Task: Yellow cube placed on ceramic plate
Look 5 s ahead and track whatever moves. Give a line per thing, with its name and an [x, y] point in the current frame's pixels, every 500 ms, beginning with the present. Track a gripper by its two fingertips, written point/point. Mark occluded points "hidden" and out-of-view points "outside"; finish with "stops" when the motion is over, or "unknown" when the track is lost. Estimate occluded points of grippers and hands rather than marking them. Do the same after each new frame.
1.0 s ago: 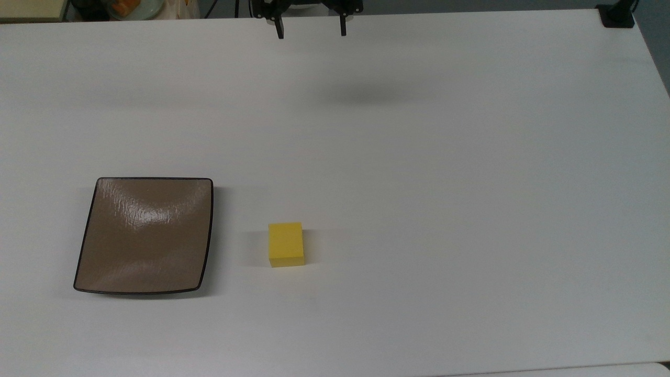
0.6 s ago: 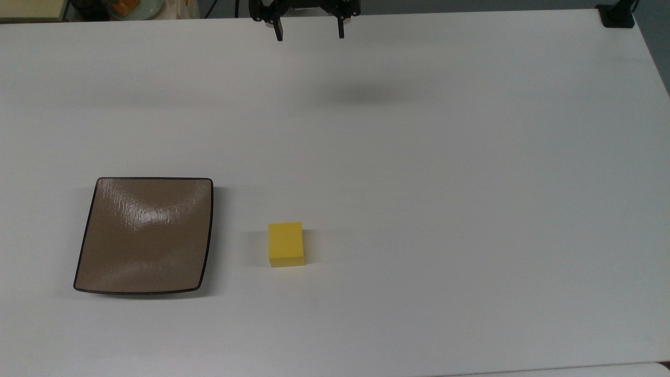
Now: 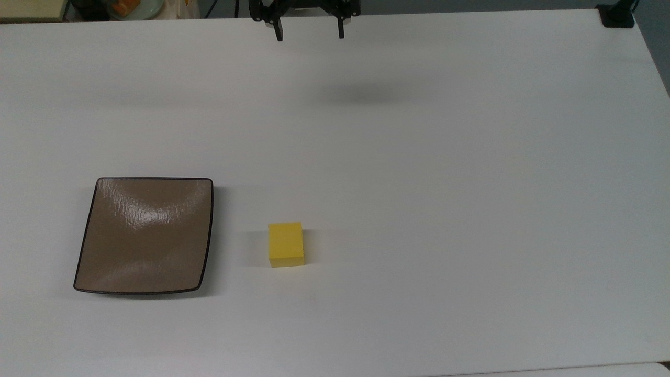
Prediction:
gripper: [282, 36]/[338, 33] [278, 48]/[336, 45] [272, 95]/[329, 95] [277, 132]/[334, 131] [278, 165]/[336, 165] [281, 209]/[337, 209] [270, 233]/[323, 235] [260, 243]/[310, 246] [257, 243]/[306, 246] [263, 248]/[303, 250] [268, 250]/[298, 252]

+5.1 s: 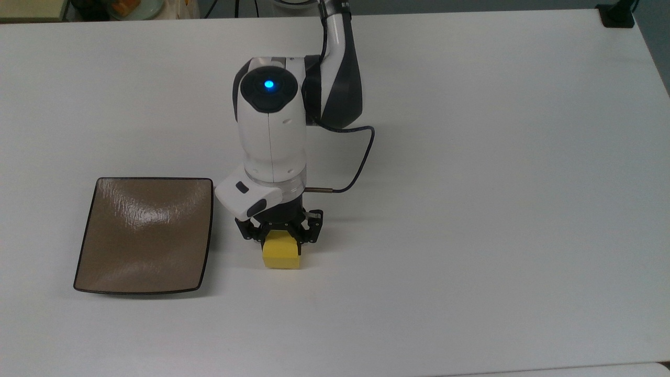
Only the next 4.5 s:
yellow cube: [281, 246] [268, 220] [230, 192] [196, 193] [156, 201] [137, 218] [146, 226] [149, 229] stops
gripper: [267, 250]/[298, 252] [253, 223]/[287, 225] [219, 194]/[255, 197] [170, 192]/[207, 191] [140, 207]/[175, 206] [122, 222]/[157, 222] [132, 231]/[165, 231] [134, 232]/[166, 232] [116, 227]/[169, 227] [105, 148]/[163, 154]

